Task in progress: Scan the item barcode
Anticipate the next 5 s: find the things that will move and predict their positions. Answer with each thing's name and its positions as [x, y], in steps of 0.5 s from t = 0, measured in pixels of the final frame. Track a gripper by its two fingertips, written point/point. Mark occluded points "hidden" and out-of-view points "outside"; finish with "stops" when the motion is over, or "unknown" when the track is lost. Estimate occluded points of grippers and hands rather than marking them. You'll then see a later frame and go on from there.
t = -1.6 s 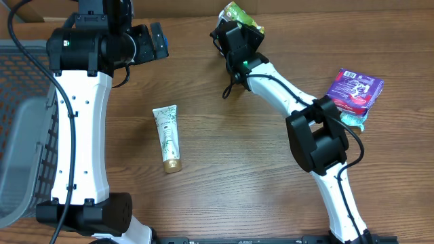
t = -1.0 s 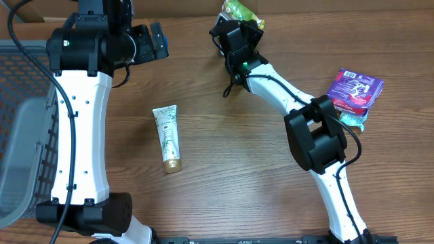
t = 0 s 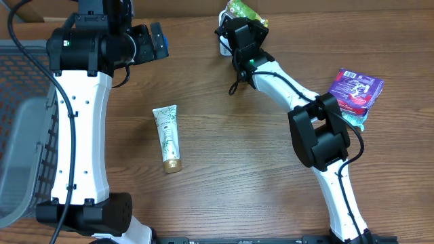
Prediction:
green snack packet: [247, 14] hidden hidden hidden [364, 140] stops
white tube with gold cap: [168, 138] [168, 138] [168, 138] [168, 138] [168, 138] [168, 138] [168, 138] [171, 137] [182, 133] [194, 129] [209, 124]
right gripper: [245, 18]/[250, 21] [268, 30]/[273, 35] [320, 67]/[323, 66] [364, 119]/[362, 110] [366, 127]/[357, 111] [320, 98]/[311, 76] [215, 103]/[214, 85] [180, 130]/[181, 111] [187, 130]/[192, 117] [193, 130]/[203, 122] [200, 129]/[214, 121]

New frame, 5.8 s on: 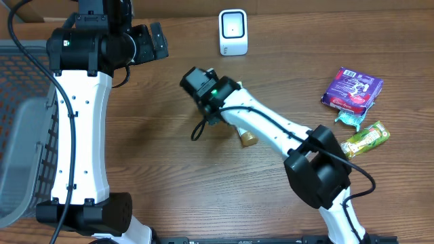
white tube with gold cap: [240, 114] [240, 114] [240, 114] [245, 114] [250, 114] [242, 121] [234, 130] [248, 122] [252, 120] stops
right gripper: [216, 122]/[229, 108] [221, 125]/[235, 105] [223, 126]/[235, 106] [229, 132]/[240, 105] [232, 134]/[242, 105] [231, 130]/[241, 111] [231, 126]/[240, 119] [242, 119]/[254, 116] [238, 118]/[253, 113] [230, 119]/[250, 110] [232, 128]/[251, 118]

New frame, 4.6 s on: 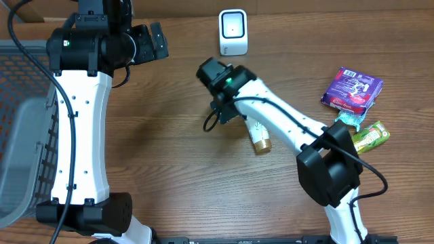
white tube with gold cap: [254, 121] [254, 121] [254, 123] [254, 127] [245, 129] [237, 130] [239, 131] [240, 132] [242, 124] [243, 110] [245, 96]
right gripper: [229, 121]/[247, 111] [233, 130]/[252, 120] [241, 129]/[255, 122] [243, 129]/[256, 122] [239, 126]/[249, 118] [235, 120]/[243, 113] [235, 128]/[246, 119] [234, 144]/[250, 131] [236, 140]/[250, 126] [239, 122]/[247, 108] [242, 105]/[244, 90]

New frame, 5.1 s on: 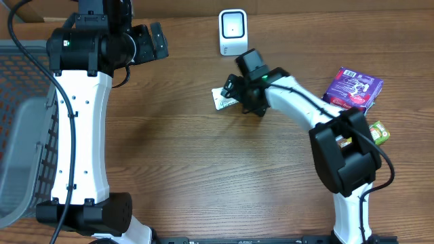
white tube with gold cap: [245, 94] [244, 86] [245, 78] [248, 73] [248, 73] [249, 74] [250, 87] [251, 96] [251, 96] [250, 95] [246, 92]
right gripper: [242, 101]/[243, 87] [245, 90]/[248, 76] [246, 83]/[249, 69] [247, 79]/[250, 65] [253, 78]/[255, 64] [257, 78]/[259, 64] [258, 92]/[256, 78] [262, 98]/[255, 84] [262, 97]/[255, 84] [255, 99]/[251, 89] [253, 97]/[249, 88]

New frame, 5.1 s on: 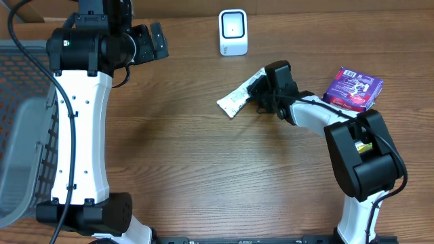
white tube with gold cap: [245, 91] [243, 117] [245, 117] [247, 89] [250, 71] [242, 41] [239, 23] [245, 22] [250, 20] [250, 20] [244, 26]
right gripper: [253, 97]/[249, 88] [243, 115]/[247, 111] [244, 116]/[247, 113] [247, 90]/[248, 87] [251, 75]/[252, 71] [243, 52]/[243, 47] [239, 36]/[240, 30] [244, 32]/[246, 26] [249, 27]/[252, 22] [248, 27]/[251, 21] [241, 32]/[245, 27]

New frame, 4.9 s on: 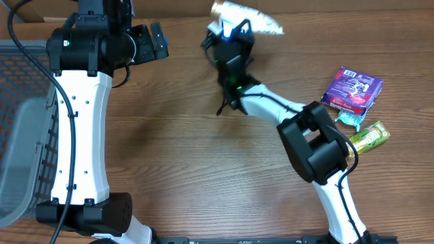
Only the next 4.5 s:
white tube with gold cap: [247, 18] [233, 58] [310, 100] [341, 127] [341, 135] stops
right gripper: [244, 25]/[248, 20] [230, 60]/[234, 54] [313, 101]/[311, 93] [353, 127]/[348, 117] [353, 127]/[340, 92] [345, 115]/[333, 76] [337, 113]/[337, 81] [334, 121]/[370, 118] [323, 136]/[358, 136] [323, 136]/[358, 136]

